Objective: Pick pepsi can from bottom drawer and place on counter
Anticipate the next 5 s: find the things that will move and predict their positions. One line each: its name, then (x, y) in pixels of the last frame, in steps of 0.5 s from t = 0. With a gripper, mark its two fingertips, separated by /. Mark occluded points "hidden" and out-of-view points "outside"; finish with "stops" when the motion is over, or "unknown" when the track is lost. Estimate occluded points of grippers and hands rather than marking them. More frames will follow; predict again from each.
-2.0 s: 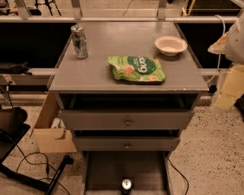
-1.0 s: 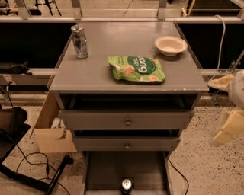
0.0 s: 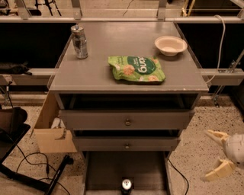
robot gripper: (205, 131)/(201, 179) (204, 140)/(198, 185) (196, 139)/(192, 184) (179, 142)/(177, 184) (172, 149)/(167, 189) (165, 151)/(162, 191) (155, 157)/(156, 193) (146, 162)/(150, 193) (138, 165)/(142, 193) (132, 164)/(135, 193) (128, 165)/(130, 193)

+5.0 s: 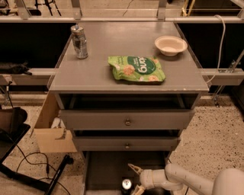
blue pepsi can: (127, 188) (127, 188) (127, 188) (128, 189) (135, 189) (146, 189) (157, 189) (163, 174) (158, 168) (152, 152) (150, 111)
robot gripper: (128, 165)/(130, 193) (124, 172)/(124, 193) (122, 176)/(123, 193) (122, 179)/(123, 193) (128, 180)/(130, 193) (138, 178)/(141, 193) (147, 177)/(152, 193) (152, 160)/(157, 179) (148, 154)/(151, 173) (141, 136)/(142, 154) (139, 94)/(137, 109)

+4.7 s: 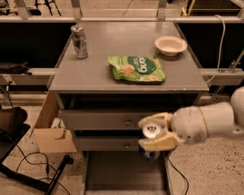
blue pepsi can: (151, 141) (150, 96) (152, 59) (154, 35) (155, 30) (147, 19) (140, 11) (134, 11) (130, 20) (126, 29) (125, 32)
robot gripper: (139, 124)/(139, 142) (139, 78)/(136, 93) (142, 41)/(137, 51) (145, 17)/(140, 23) (147, 11)/(141, 18) (140, 3)/(134, 6) (132, 0)/(127, 0) (127, 3)/(121, 3) (123, 10)/(118, 12) (120, 18)/(115, 22) (119, 20)/(113, 25)

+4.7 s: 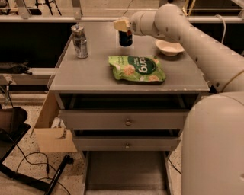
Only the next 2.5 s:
blue pepsi can: (125, 32) (125, 33) (124, 33) (127, 36) (130, 39) (131, 40)
robot gripper: (119, 20)/(114, 25) (119, 20)/(113, 25) (119, 20)/(112, 25) (121, 19)/(109, 27) (126, 16)/(108, 26) (129, 13)/(111, 24)

